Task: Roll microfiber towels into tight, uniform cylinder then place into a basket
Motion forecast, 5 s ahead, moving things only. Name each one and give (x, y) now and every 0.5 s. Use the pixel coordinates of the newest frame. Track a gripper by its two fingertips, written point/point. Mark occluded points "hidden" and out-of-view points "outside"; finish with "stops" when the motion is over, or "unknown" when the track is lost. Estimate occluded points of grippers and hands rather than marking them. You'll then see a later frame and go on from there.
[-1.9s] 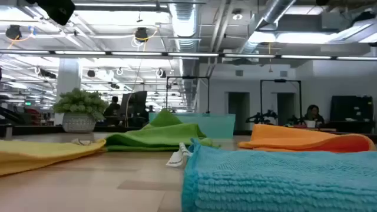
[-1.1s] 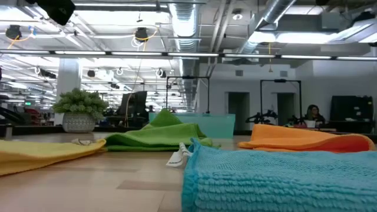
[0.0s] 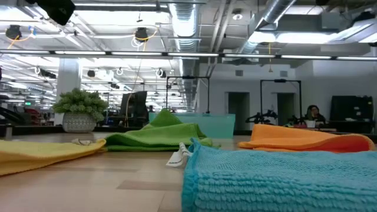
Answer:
robot's left gripper: (71, 4)/(71, 4) (71, 4)/(71, 4) (71, 4)/(71, 4) (74, 7)/(74, 7) (77, 13)/outside outside outside (127, 9)/outside (118, 55)/(101, 51) (123, 98)/(106, 100) (117, 115)/(97, 119)

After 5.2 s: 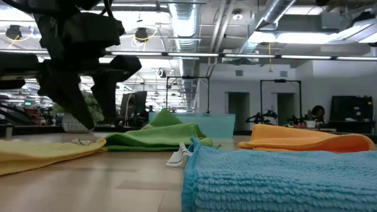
green microfiber towel: (160, 135) (160, 135) (161, 135) (163, 136) (166, 137) (167, 138) (166, 138) (166, 138) (164, 137) (165, 132) (166, 126)
robot's left gripper: (114, 122)/(95, 128) (118, 141)/(98, 148) (125, 148)/(108, 155) (117, 151)/(116, 151) (114, 151)/(114, 151) (125, 141)/(125, 141) (136, 130)/(136, 130) (127, 135)/(127, 135) (128, 133)/(128, 133) (131, 117)/(131, 117) (134, 112)/(134, 112)
robot's right gripper: outside outside outside outside outside outside outside outside/(256, 9) (249, 41)/(240, 49) (231, 83)/(222, 87) (204, 105)/(195, 105)

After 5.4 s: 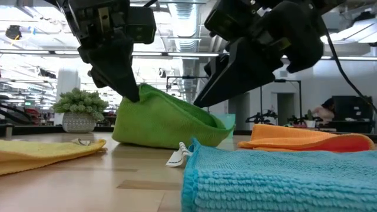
green microfiber towel: (167, 121) (168, 120) (168, 120) (167, 120) (171, 119) (171, 119) (167, 120) (160, 124) (152, 128) (148, 132) (145, 137)
robot's left gripper: (138, 100)/(138, 100) (140, 97)/(140, 97) (143, 97)/(143, 97) (146, 95)/(146, 95) (154, 90)/(154, 90) (154, 90)/(154, 90) (135, 95)/(135, 95) (110, 108)/(110, 108) (102, 126)/(102, 126) (102, 136)/(102, 136) (101, 140)/(103, 138)
robot's right gripper: (204, 104)/(195, 106) (216, 116)/(206, 116) (222, 133)/(211, 130) (213, 138)/(205, 133) (217, 138)/(208, 134) (213, 137)/(211, 135) (222, 141)/(221, 141) (203, 120)/(202, 120) (197, 118)/(197, 118) (179, 136)/(179, 136) (185, 139)/(185, 140)

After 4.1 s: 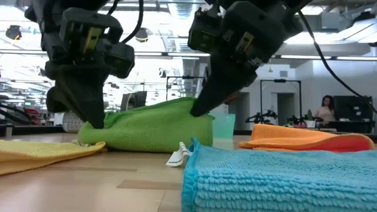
green microfiber towel: (150, 128) (147, 133) (145, 137) (143, 140) (143, 140) (143, 140) (142, 140) (140, 139) stops
robot's left gripper: (98, 130)/(98, 130) (102, 137)/(102, 137) (102, 140)/(104, 138) (99, 142)/(103, 138) (98, 143)/(102, 139) (98, 143)/(102, 139) (96, 143)/(103, 138) (100, 142)/(103, 137) (115, 124)/(111, 119) (105, 118)/(97, 117) (116, 88)/(103, 85)
robot's right gripper: (192, 115)/(192, 115) (179, 135)/(179, 136) (184, 139)/(184, 140) (181, 131)/(184, 135) (177, 90)/(179, 100) (183, 115)/(183, 116) (181, 133)/(180, 132) (186, 154)/(185, 150) (184, 157)/(184, 156) (187, 160)/(186, 159) (186, 159)/(186, 159)

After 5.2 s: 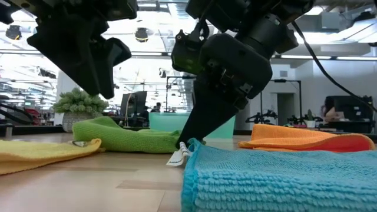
green microfiber towel: (137, 138) (137, 139) (137, 140) (137, 141) (136, 142) (142, 138) (149, 134) (155, 132) (158, 136) (158, 135) (159, 132)
robot's left gripper: (111, 97)/(98, 94) (102, 128)/(85, 129) (101, 137)/(90, 139) (90, 140)/(89, 140) (86, 141)/(86, 141) (99, 132)/(99, 132) (108, 127)/(108, 127) (115, 128)/(115, 128) (118, 135)/(118, 135) (118, 132)/(118, 132) (120, 124)/(120, 124)
robot's right gripper: (181, 155)/(181, 155) (180, 152)/(180, 152) (182, 154)/(182, 153) (183, 154)/(183, 154) (186, 151)/(186, 152) (188, 137)/(188, 138) (186, 139)/(186, 140) (185, 131)/(185, 132) (188, 134)/(188, 135) (188, 125)/(189, 126) (189, 126)/(189, 126)

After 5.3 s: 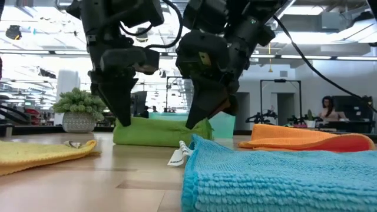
green microfiber towel: (163, 132) (168, 134) (170, 134) (170, 134) (171, 134) (171, 134) (171, 134) (167, 138) (164, 142) (166, 140) (167, 140)
robot's left gripper: (126, 125)/(126, 125) (131, 143)/(131, 143) (130, 147)/(130, 147) (129, 147)/(129, 147) (129, 148)/(129, 148) (129, 148)/(129, 148) (128, 148)/(128, 148) (123, 152)/(123, 152) (108, 156)/(108, 156) stops
robot's right gripper: (189, 129)/(189, 129) (196, 137)/(196, 137) (198, 137)/(200, 138) (198, 134)/(205, 138) (200, 104)/(206, 111) (190, 127)/(192, 128) (196, 139)/(197, 139) (202, 149)/(202, 149) (200, 148)/(200, 148) (209, 117)/(209, 118) (225, 103)/(223, 103)

